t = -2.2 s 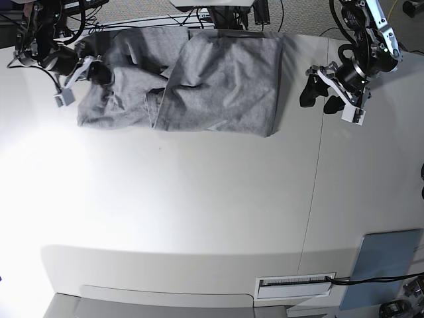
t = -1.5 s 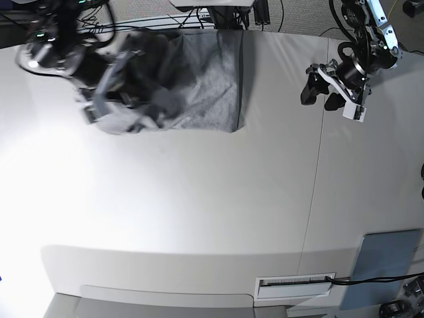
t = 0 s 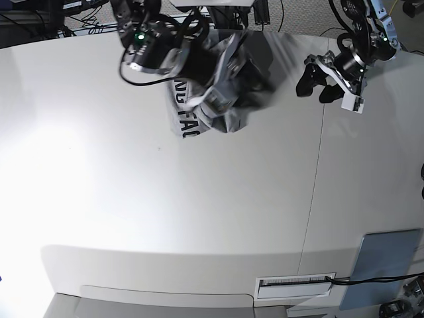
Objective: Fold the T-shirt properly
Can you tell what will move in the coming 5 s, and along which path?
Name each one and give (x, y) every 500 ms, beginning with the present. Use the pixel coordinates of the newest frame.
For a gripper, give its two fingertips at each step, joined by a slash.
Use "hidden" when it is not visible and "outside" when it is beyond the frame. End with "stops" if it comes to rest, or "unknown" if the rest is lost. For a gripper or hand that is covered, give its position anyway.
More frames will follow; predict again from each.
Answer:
grey printed T-shirt: (214, 79) (214, 79) (214, 79) (216, 81) (219, 86) (221, 86) (221, 86) (221, 86) (224, 95) (224, 112) (213, 138)
robot's left gripper: (321, 103)/(300, 97) (285, 116)/(267, 106) (245, 113)/(232, 95) (267, 145)/(265, 143) (301, 140)/(285, 129) (289, 123)/(276, 107) (294, 106)/(279, 92) (317, 125)/(310, 121) stops
robot's right gripper: (272, 79)/(261, 94) (152, 125)/(137, 132) (97, 117)/(82, 120) (96, 116)/(81, 119) (96, 116)/(81, 119) (96, 116)/(81, 119) (118, 108)/(104, 114) (194, 90)/(194, 90) (215, 53)/(215, 54) (234, 102)/(234, 102) (220, 156)/(220, 157)

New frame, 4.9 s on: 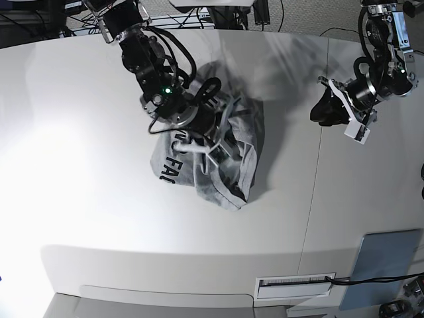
grey printed T-shirt: (213, 138) (213, 138) (214, 137) (217, 136) (217, 135) (217, 135) (221, 136) (227, 136) (229, 136) (229, 136) (234, 134)
robot's left gripper: (319, 125)/(312, 121) (317, 127)/(310, 122) (314, 127)/(307, 122) (281, 138)/(273, 129) (266, 138)/(257, 128) (272, 146)/(261, 137) (270, 144)/(258, 136) (301, 166)/(300, 166) (310, 159)/(298, 155) (278, 119)/(273, 117) (278, 120)/(273, 118)
robot's right gripper: (232, 139)/(231, 139) (137, 180)/(137, 180) (158, 155)/(158, 156) (167, 121)/(167, 121) (169, 114)/(169, 115) (169, 114)/(168, 114) (169, 114)/(168, 114) (165, 114)/(165, 114) (155, 131)/(155, 131) (149, 166)/(149, 166) (173, 136)/(173, 137)

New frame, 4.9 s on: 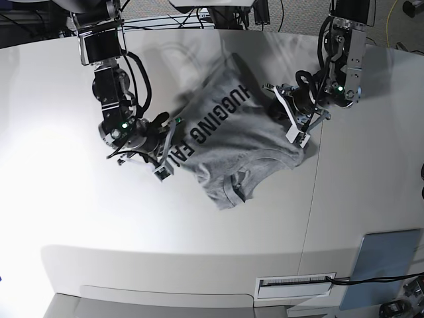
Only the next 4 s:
grey printed T-shirt: (232, 135) (240, 127) (235, 123) stops
robot's left gripper: (275, 118)/(271, 117) (277, 126)/(273, 124) (270, 123)/(266, 121) (298, 135)/(298, 135) (341, 103)/(340, 103) outside outside (275, 2)/(274, 2) (268, 14)/(268, 14)
robot's right gripper: (170, 143)/(170, 143) (179, 102)/(178, 103) (183, 79)/(183, 80) (142, 103)/(141, 103) (83, 67)/(82, 68) outside outside outside (130, 8)/(130, 8)

